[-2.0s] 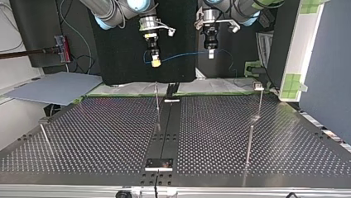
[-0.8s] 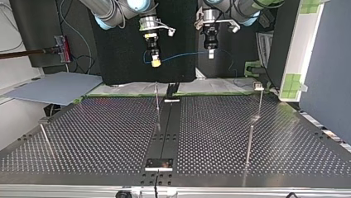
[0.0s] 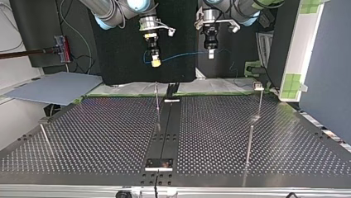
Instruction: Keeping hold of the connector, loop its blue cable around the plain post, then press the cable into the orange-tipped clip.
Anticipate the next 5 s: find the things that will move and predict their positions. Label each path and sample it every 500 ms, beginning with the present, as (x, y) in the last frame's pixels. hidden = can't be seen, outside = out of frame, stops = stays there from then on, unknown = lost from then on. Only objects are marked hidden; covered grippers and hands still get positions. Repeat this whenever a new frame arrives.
blue cable with connector: (199, 53) (199, 53) (199, 51) (200, 49) (200, 48) (202, 53) (205, 63) (208, 77) (215, 91) (225, 107) (235, 124)
robot's left gripper: (211, 57) (213, 56) (214, 53) (214, 53) (214, 53) (219, 56) (226, 64) (234, 78) (248, 91) (274, 106) (281, 131)
robot's right gripper: (157, 63) (157, 63) (157, 63) (157, 56) (157, 53) (160, 61) (161, 77) (156, 93) (145, 109) (149, 121) (145, 134)

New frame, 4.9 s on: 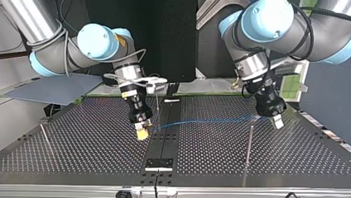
blue cable with connector: (233, 120) (241, 138) (254, 154) (257, 156) (250, 149) (243, 143) (236, 137) (235, 134) (234, 131) (232, 127) (229, 124)
robot's left gripper: (280, 125) (290, 148) (319, 177) (320, 170) (300, 157) (281, 151) (273, 142) (262, 137) stops
robot's right gripper: (146, 132) (148, 134) (151, 133) (151, 132) (152, 130) (152, 127) (155, 121) (162, 113) (166, 103) (173, 89) (174, 79)

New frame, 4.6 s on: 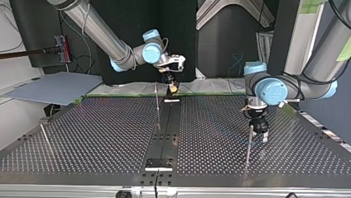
blue cable with connector: (231, 126) (229, 123) (226, 120) (223, 118) (219, 115) stops
robot's left gripper: (261, 138) (260, 137) (260, 137) (260, 137) (260, 137) (260, 137) (260, 136) (261, 134) (262, 132) stops
robot's right gripper: (174, 87) (174, 78) (165, 69) (153, 58) (144, 53) (143, 54) (141, 57) (138, 57) (133, 53) (128, 62) (123, 68)

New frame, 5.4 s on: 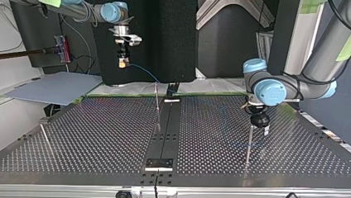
robot's left gripper: (262, 131) (262, 132) (272, 126) (271, 124) (268, 118) (273, 115) (289, 128) (311, 141) (307, 146) (269, 126) (264, 109)

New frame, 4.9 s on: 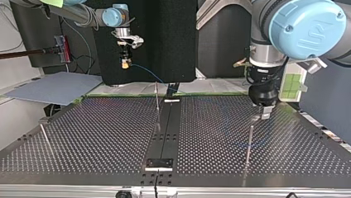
robot's left gripper: (263, 111) (260, 103) (261, 104) (271, 102) (273, 103) (253, 114) (234, 130) (209, 133) (212, 117) (213, 122) (211, 124)

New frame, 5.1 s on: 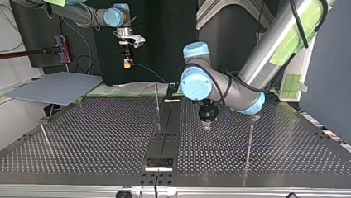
robot's left gripper: (211, 125) (216, 121) (225, 121) (231, 120) (228, 113) (221, 109) (212, 102) (206, 100) (198, 92) (189, 84) (184, 80)
robot's right gripper: (129, 64) (130, 64) (130, 64) (131, 64) (131, 64) (131, 64) (132, 64) (132, 64) (133, 64) (136, 64) (136, 64)

